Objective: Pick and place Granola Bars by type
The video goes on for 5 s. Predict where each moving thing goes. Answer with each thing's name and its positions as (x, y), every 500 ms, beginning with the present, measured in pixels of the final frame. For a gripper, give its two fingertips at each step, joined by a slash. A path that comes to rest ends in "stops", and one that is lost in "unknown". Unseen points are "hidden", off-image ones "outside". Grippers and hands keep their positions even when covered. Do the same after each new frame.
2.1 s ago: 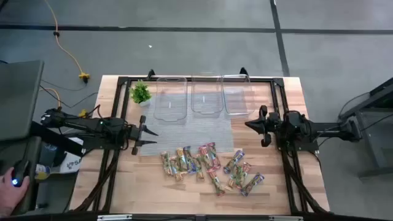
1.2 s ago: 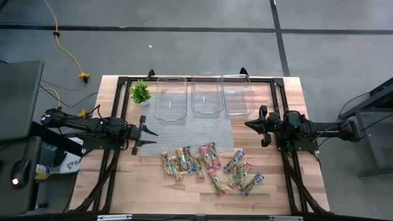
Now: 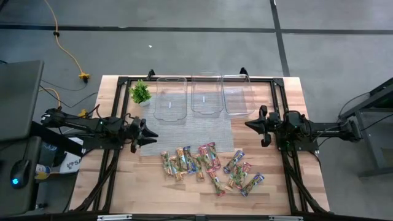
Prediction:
robot's left gripper: (158, 136)/(157, 140) (158, 123)/(159, 126) (155, 113)/(155, 116) (153, 112)/(154, 115) (153, 112)/(154, 115) (154, 113)/(155, 116) (155, 119)/(156, 122) stops
robot's right gripper: (245, 124)/(245, 124) (247, 121)/(247, 121) (248, 118)/(248, 118) (253, 103)/(253, 103) (241, 119)/(241, 116) (240, 157)/(237, 150) (241, 173)/(235, 165) (235, 175)/(229, 168) (235, 181)/(229, 173) stops

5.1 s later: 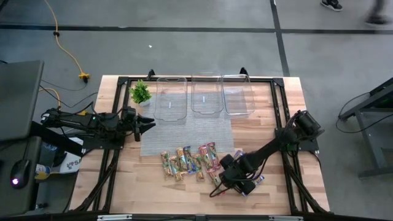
robot's right gripper: (236, 183)/(230, 176) (234, 182)/(229, 175) (232, 180)/(230, 176) (226, 173)/(225, 169) (205, 131)/(206, 127) (230, 86)/(233, 85) (234, 96)/(237, 95) (231, 97)/(236, 94) (211, 91)/(213, 87) (210, 133)/(212, 127) (210, 156)/(211, 150)

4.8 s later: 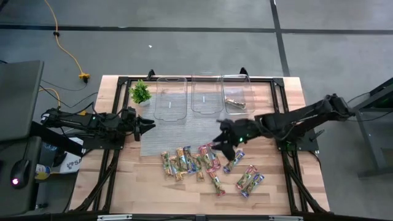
robot's left gripper: (154, 122)/(156, 125) (154, 122)/(156, 124) (155, 128)/(156, 131) (155, 133)/(155, 136) stops
robot's right gripper: (211, 149)/(212, 143) (209, 158)/(213, 153) (194, 169)/(199, 166) (185, 175)/(190, 172) (180, 180)/(185, 177) (192, 179)/(197, 176) (193, 170)/(198, 166) (195, 175)/(202, 172) (192, 179)/(199, 175) (195, 175)/(200, 173) (196, 172)/(198, 171)

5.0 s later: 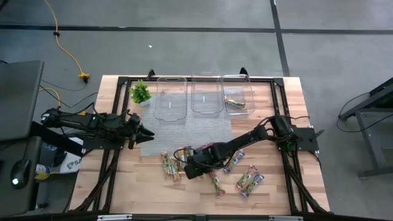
green and brown granola bar: (199, 167) hidden hidden hidden (234, 94) stops
robot's left gripper: (154, 135)/(154, 139) (154, 135)/(154, 138) (154, 135)/(154, 138) (155, 134)/(154, 138) (155, 133)/(154, 137) (155, 132)/(155, 136) (154, 132)/(155, 136) (153, 138)/(155, 137) (146, 132)/(149, 132) (152, 149)/(155, 150) (159, 158)/(167, 158)
robot's right gripper: (197, 173)/(199, 172) (198, 144)/(200, 143) (238, 100)/(241, 99) (240, 90)/(242, 89) (236, 96)/(238, 95) (238, 94)/(243, 92) (256, 88)/(257, 88) (264, 93)/(264, 92) (270, 102)/(270, 102) (271, 111)/(271, 111) (270, 110)/(270, 110)

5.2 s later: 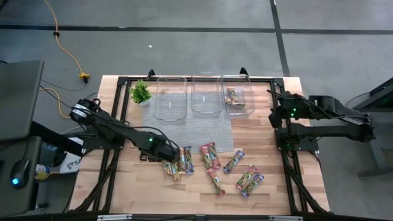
green and brown granola bar: (166, 164) (166, 164) (166, 164) (167, 162) (168, 161) (176, 147) (200, 117) (223, 98) (234, 97) (236, 96) (240, 95)
robot's left gripper: (162, 159)/(170, 159) (163, 163)/(171, 163) (160, 163)/(168, 163) (163, 162)/(168, 162) (164, 162)/(167, 162) (173, 151)/(174, 151) (199, 107)/(200, 107) (229, 94)/(230, 95) (234, 93)/(235, 94) (235, 91)/(239, 93) (230, 90)/(235, 93)

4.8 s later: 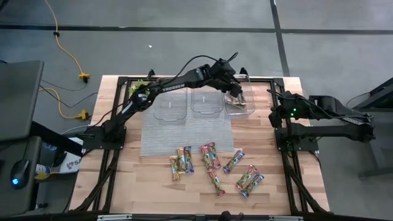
green and yellow granola bar: (175, 169) (175, 169) (175, 169) (175, 169) (175, 169) (175, 169) (175, 169) (176, 169) (179, 164) (182, 159) (202, 124)
robot's left gripper: (237, 88)/(242, 91) (194, 103)/(200, 108) (179, 134)/(186, 139) (167, 161)/(175, 162) (172, 169)/(179, 167) (171, 169)/(179, 167) (172, 165)/(180, 164) (171, 167)/(178, 166) (174, 167)/(178, 167) (182, 155)/(185, 155) (209, 110)/(212, 110)
robot's right gripper: (270, 109)/(270, 109) (270, 110)/(270, 110) (270, 111)/(270, 111) (269, 115)/(269, 115) stops

